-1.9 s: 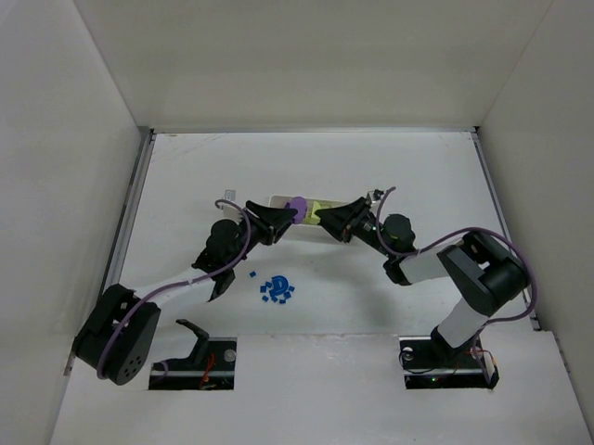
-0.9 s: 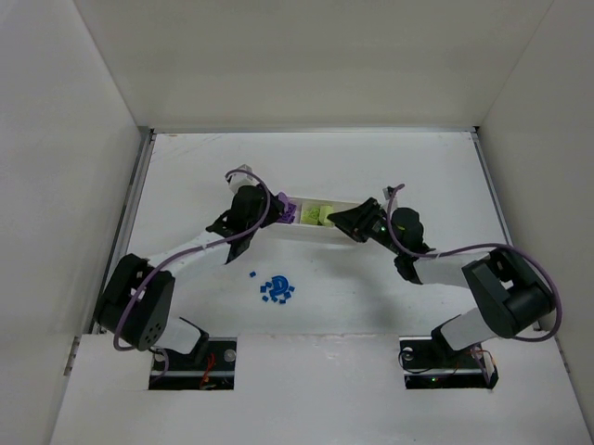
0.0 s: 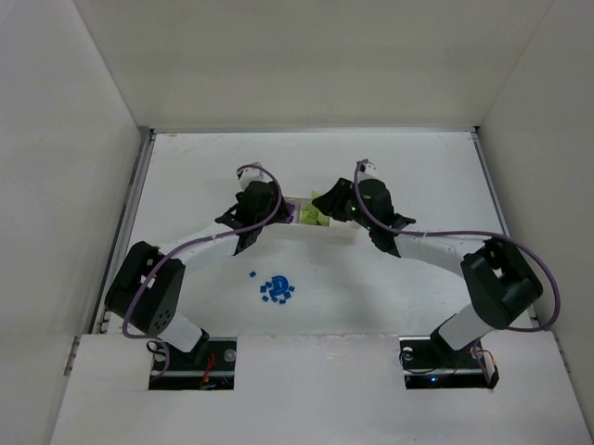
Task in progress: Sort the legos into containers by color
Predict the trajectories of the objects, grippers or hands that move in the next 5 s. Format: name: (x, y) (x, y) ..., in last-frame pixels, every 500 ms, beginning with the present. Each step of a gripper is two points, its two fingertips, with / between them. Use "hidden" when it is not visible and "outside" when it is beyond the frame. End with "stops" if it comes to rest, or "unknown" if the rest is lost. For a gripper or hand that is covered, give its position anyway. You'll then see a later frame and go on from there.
lime green lego: (317, 198) hidden hidden hidden (309, 208) (309, 208) (309, 208) (309, 208) (309, 208) (309, 208) hidden
blue arch lego: (279, 285) (279, 285) (279, 285) (279, 285) (279, 285) (279, 285) (279, 285) (279, 285) (279, 283) (289, 277) (328, 262)
robot's left gripper: (266, 210)/(285, 205) (255, 205)/(275, 198) (245, 238)/(259, 234) (249, 260)/(260, 259) (245, 272)/(257, 271) (250, 271)/(257, 270) (249, 262)/(255, 261) (241, 249)/(247, 247) (244, 243)/(250, 241) (260, 229)/(265, 228) (303, 213)/(308, 213)
robot's right gripper: (315, 201)/(321, 203) (308, 206)/(317, 206) (309, 209)/(320, 208) (305, 209)/(319, 208) (302, 253)/(310, 250) (301, 275)/(313, 271) (280, 285)/(299, 277) (272, 285)/(288, 279) (275, 281)/(284, 277) (282, 273)/(292, 270) (328, 256)/(336, 256)

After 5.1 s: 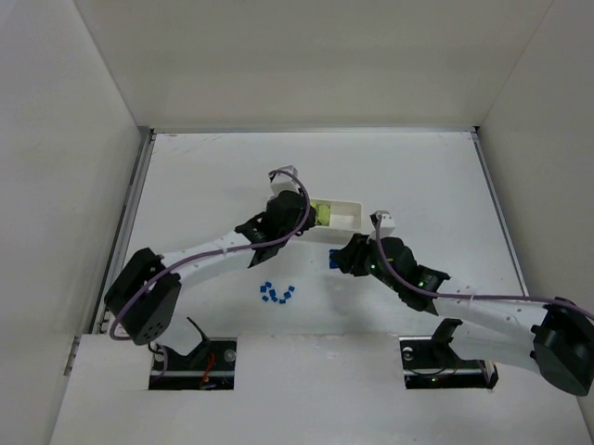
blue arch lego: (335, 259) (354, 249) (353, 229) (351, 216) (338, 218) stops
robot's left gripper: (309, 211)/(315, 210) (337, 208)/(349, 207) (303, 212)/(318, 210) (261, 255)/(276, 254) (260, 277)/(270, 277) (265, 281)/(274, 281) (265, 278)/(271, 278) (255, 257)/(261, 256) (243, 244)/(248, 242) (245, 244)/(249, 241) (268, 235)/(273, 233)
robot's right gripper: (331, 255)/(340, 254) (352, 245)/(361, 246) (351, 225)/(360, 227) (349, 207)/(359, 209) (344, 208)/(352, 209) (321, 270)/(331, 268) (313, 286)/(324, 283) (287, 301)/(297, 297) (279, 303)/(289, 299) (282, 297)/(287, 295) (300, 275)/(304, 274)

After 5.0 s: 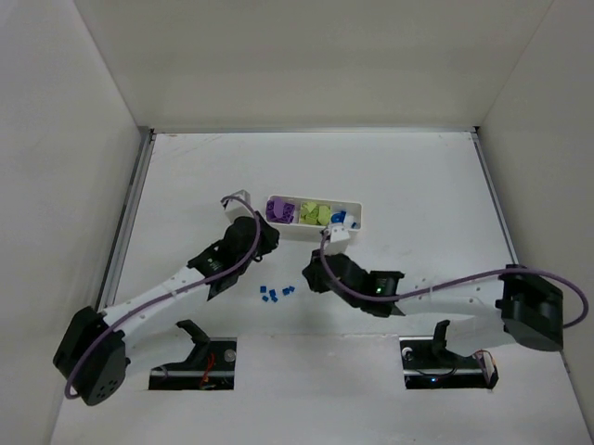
robot's left gripper: (272, 233)/(277, 231) (328, 211)/(333, 210) (327, 203)/(337, 201) (270, 244)/(279, 243) (257, 280)/(265, 279) (258, 286)/(266, 286) (258, 285)/(264, 284) (249, 268)/(254, 266) (242, 257)/(247, 255) (241, 255)/(246, 252) (262, 246)/(267, 245)
robot's right gripper: (305, 270)/(309, 269) (356, 234)/(360, 235) (356, 224)/(360, 225) (344, 210)/(356, 213) (318, 237)/(323, 237) (300, 276)/(306, 274) (294, 291)/(304, 288) (285, 294)/(296, 290) (282, 291)/(290, 289) (289, 287)/(292, 286) (338, 217)/(342, 218)

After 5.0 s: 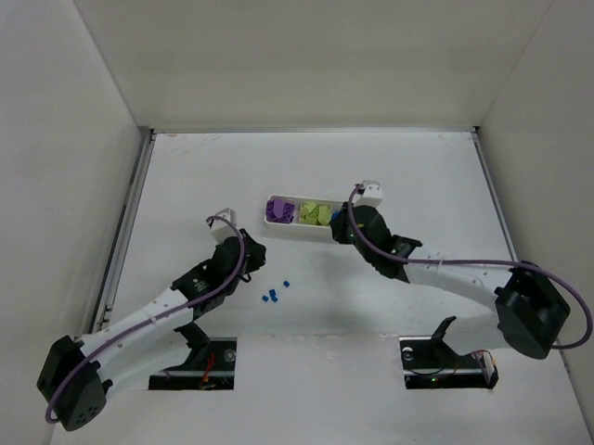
robot's left gripper: (259, 248)/(263, 247) (293, 232)/(298, 231) (332, 215)/(337, 215) (342, 207)/(352, 206) (296, 216)/(305, 215) (254, 247)/(261, 245) (239, 268)/(246, 266) (249, 285)/(257, 284) (258, 296)/(265, 296) (259, 298)/(266, 298) (261, 298)/(270, 298)
robot's right gripper: (332, 222)/(335, 222) (346, 215)/(355, 216) (364, 230)/(371, 232) (362, 240)/(369, 242) (299, 289)/(305, 286) (275, 301)/(283, 296) (271, 297)/(274, 295) (288, 272)/(290, 271) (349, 212)/(352, 212) (345, 213)/(357, 214) (322, 229)/(333, 228)

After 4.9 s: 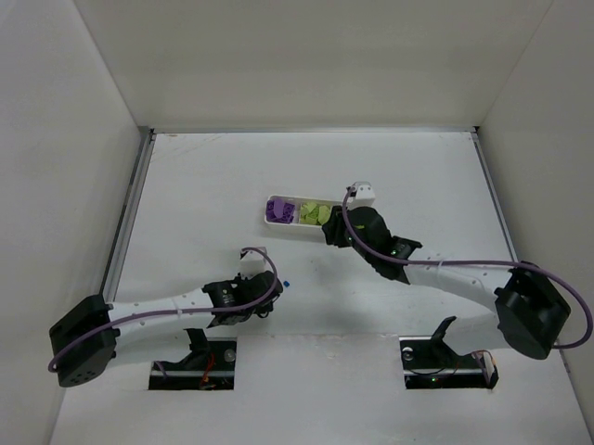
robot's left gripper: (261, 298)/(270, 298) (264, 295)/(270, 295) (262, 290)/(266, 290) (255, 280)/(259, 280) (251, 269)/(255, 268) (268, 251)/(272, 250) (320, 215)/(324, 214) (334, 207)/(344, 206) (298, 228)/(308, 228) (265, 276)/(274, 276) (264, 294)/(273, 295)
robot's right gripper: (324, 225)/(335, 224) (316, 246)/(327, 244) (295, 284)/(304, 280) (284, 287)/(293, 282) (284, 282)/(286, 281) (313, 256)/(315, 255) (358, 233)/(360, 233) (361, 232)/(363, 233) (354, 221)/(357, 221) (350, 211)/(359, 213) (351, 211)/(360, 213)

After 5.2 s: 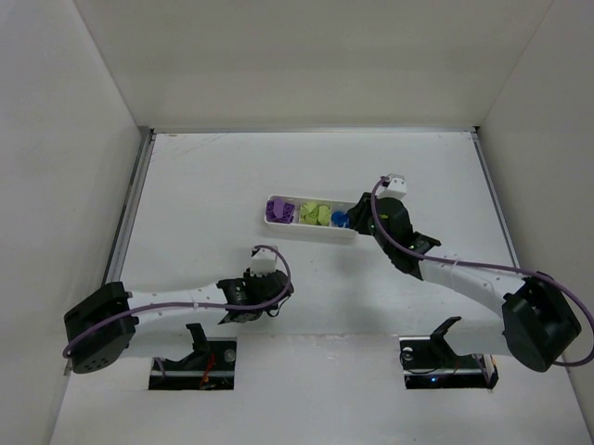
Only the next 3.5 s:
robot's left gripper: (264, 294)/(273, 295) (268, 290)/(277, 290) (268, 287)/(276, 288) (277, 274)/(282, 274) (323, 229)/(329, 230) (341, 211)/(350, 212) (307, 205)/(341, 205) (216, 235)/(246, 220)
robot's right gripper: (349, 211)/(359, 212) (347, 212)/(356, 213) (346, 212)/(356, 214) (355, 211)/(366, 212) (417, 217)/(418, 218) (412, 220)/(415, 223) (411, 219)/(415, 223) (407, 217)/(418, 227)

